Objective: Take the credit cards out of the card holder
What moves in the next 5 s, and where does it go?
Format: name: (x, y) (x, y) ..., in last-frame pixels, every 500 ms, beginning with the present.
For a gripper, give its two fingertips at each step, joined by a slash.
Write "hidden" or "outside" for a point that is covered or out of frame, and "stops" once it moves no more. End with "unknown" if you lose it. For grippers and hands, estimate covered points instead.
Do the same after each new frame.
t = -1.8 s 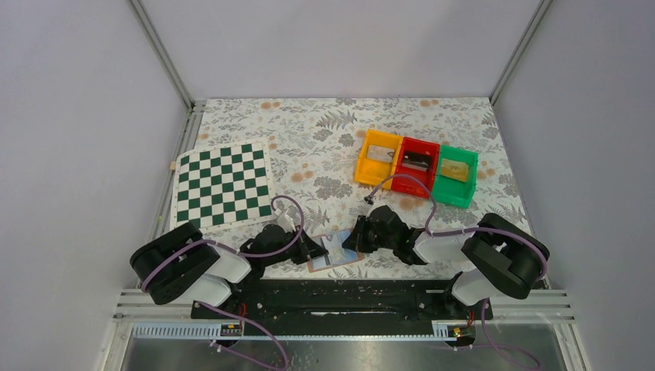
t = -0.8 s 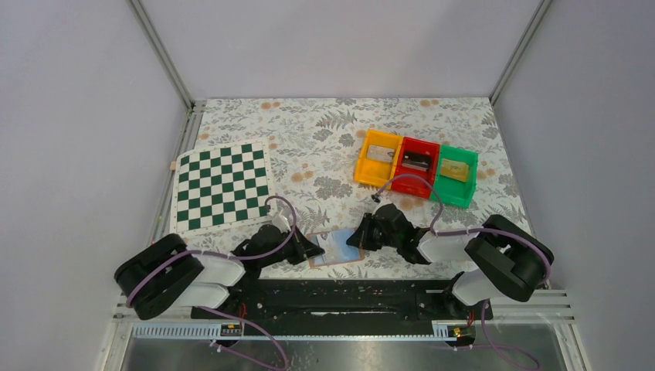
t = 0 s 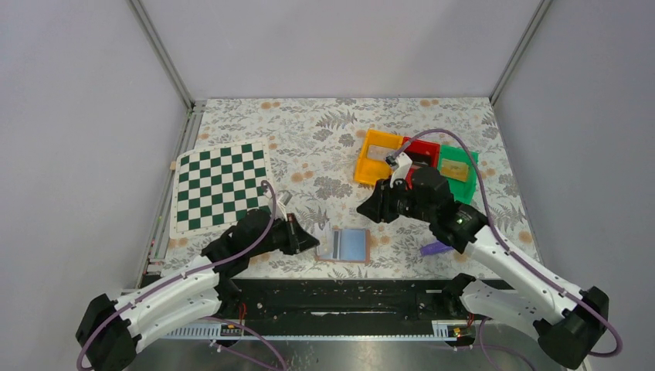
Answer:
silver credit card: (323, 242) (336, 257) (340, 259) (342, 261) (343, 259) (346, 243) (364, 210) (381, 158) (382, 150) stops
robot's left gripper: (319, 242)/(319, 242) (328, 259)/(328, 259) (333, 261)/(333, 261) (333, 262)/(333, 262) (333, 262)/(333, 262) (318, 237)/(334, 244) (279, 214)/(306, 219) (264, 214)/(292, 220) stops
robot's right gripper: (358, 209)/(364, 205) (349, 236)/(352, 228) (343, 242)/(345, 237) (343, 245)/(344, 240) (343, 249)/(343, 249) (342, 238)/(342, 238) (371, 198)/(371, 198) (390, 145)/(390, 145) (387, 138)/(387, 138) (387, 137)/(387, 137) (387, 139)/(390, 141)

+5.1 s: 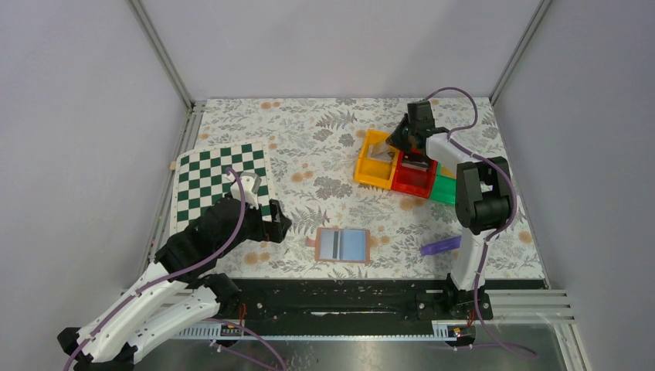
robot's left gripper: (262, 216)/(290, 221) (262, 216)/(290, 222) (288, 241)/(309, 242) (301, 250)/(317, 248) (314, 247)/(314, 247) (313, 245)/(315, 244) (299, 243)/(314, 240) (314, 243)/(314, 243) stops
robot's right gripper: (388, 139)/(391, 141) (396, 125)/(403, 129) (372, 174)/(378, 176) (345, 236)/(349, 236) (331, 241)/(343, 241) (320, 243)/(340, 239) (322, 243)/(342, 240) (323, 245)/(345, 242) (324, 246)/(342, 243) (337, 240)/(349, 237) (323, 250)/(343, 244)

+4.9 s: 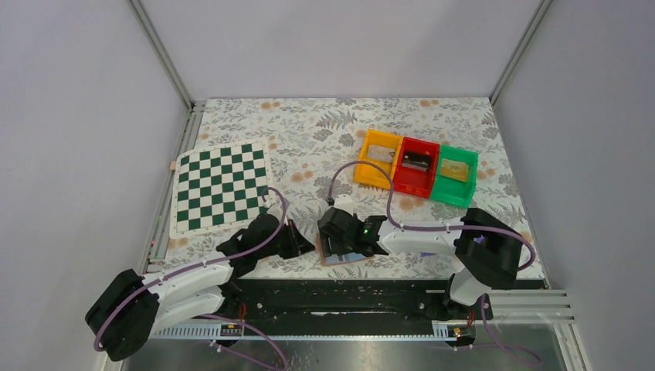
robot's left gripper: (314, 247)/(314, 247) (312, 249)/(312, 249) (312, 249)/(312, 249) (308, 251)/(308, 251) (304, 236)/(311, 234) (322, 233)/(329, 232) (325, 241)/(334, 239) (330, 242)/(336, 241) (334, 242)/(335, 242) (332, 240)/(332, 240) (320, 242)/(320, 242)
robot's right gripper: (323, 249)/(343, 243) (324, 250)/(340, 245) (331, 242)/(342, 239) (353, 233)/(366, 231) (354, 229)/(363, 227) (344, 230)/(346, 230) (350, 238)/(351, 238) stops

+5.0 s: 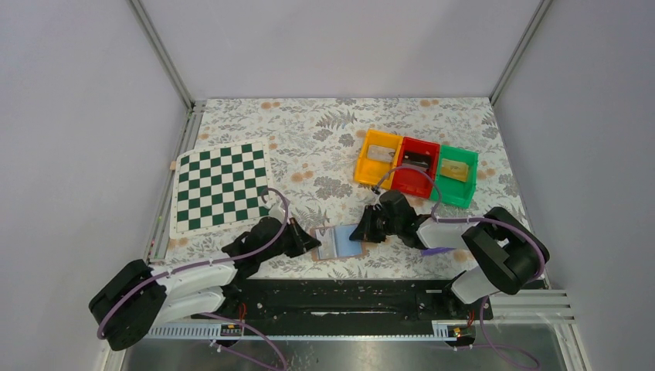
silver credit card: (324, 243) (329, 252) (334, 262) (336, 265) (339, 255) (355, 215) (384, 160) (381, 149) stops
robot's left gripper: (320, 243)/(320, 243) (322, 249)/(322, 249) (329, 261)/(329, 261) (331, 262)/(331, 262) (328, 260)/(331, 261) (296, 227)/(319, 231) (277, 226)/(304, 231) (270, 224)/(296, 231) stops
robot's right gripper: (351, 238)/(352, 238) (346, 234)/(352, 232) (339, 244)/(342, 237) (339, 254)/(341, 249) (339, 252)/(339, 252) (364, 206)/(364, 206) (392, 152)/(392, 152) (389, 140)/(389, 140) (384, 142)/(384, 142) (386, 133)/(390, 136) (392, 130)/(396, 132)

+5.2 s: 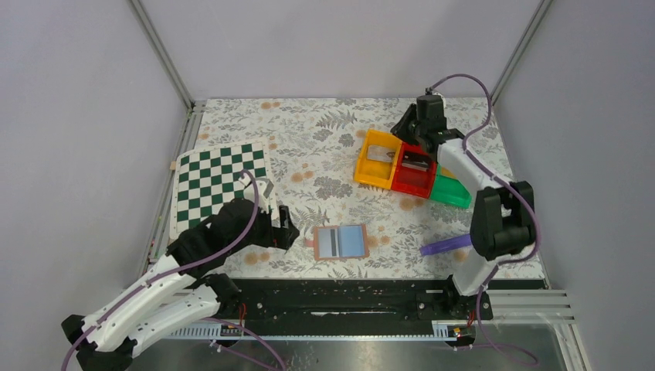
robot's left gripper: (272, 226)/(298, 232) (283, 247)/(306, 247) (288, 245)/(310, 243) (301, 242)/(317, 240) (318, 245)/(318, 245) (323, 240)/(323, 240) (322, 242)/(322, 242) (321, 244)/(321, 244) (321, 244)/(321, 244) (319, 247)/(319, 247) (314, 250)/(314, 250)
robot's right gripper: (392, 129)/(397, 131) (370, 182)/(375, 183) (356, 221)/(362, 221) (360, 226)/(365, 226) (349, 229)/(362, 228) (334, 243)/(352, 240) (328, 249)/(344, 245) (331, 250)/(345, 247) (331, 251)/(344, 249) (345, 243)/(358, 240) (351, 244)/(360, 241)

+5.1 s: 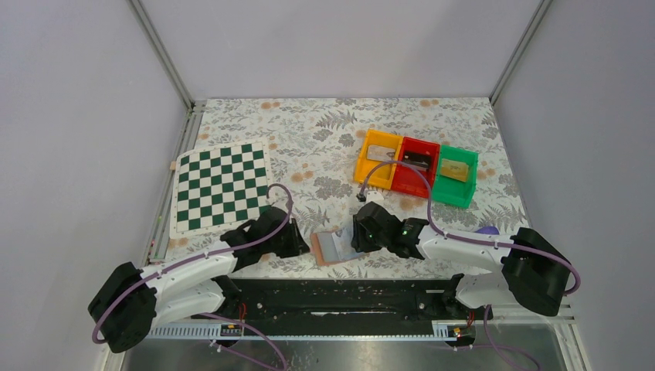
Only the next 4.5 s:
silver credit card: (330, 246) (326, 247) (327, 247) (327, 247) (327, 247) (326, 247) (325, 249) (324, 253) (330, 262) (332, 265)
robot's left gripper: (307, 249)/(308, 248) (310, 231)/(318, 230) (327, 243)/(333, 242) (329, 245)/(336, 244) (336, 245)/(336, 245) (334, 245)/(334, 245) (327, 245)/(327, 245) (320, 251)/(320, 251) (323, 262)/(323, 262) (324, 264)/(324, 264)
robot's right gripper: (352, 243)/(359, 242) (353, 242)/(361, 240) (344, 235)/(347, 235) (348, 244)/(351, 244) (348, 243)/(350, 244) (349, 244)/(353, 244) (353, 246)/(355, 246) (350, 232)/(356, 229) (335, 243)/(339, 235) (334, 253)/(337, 246)

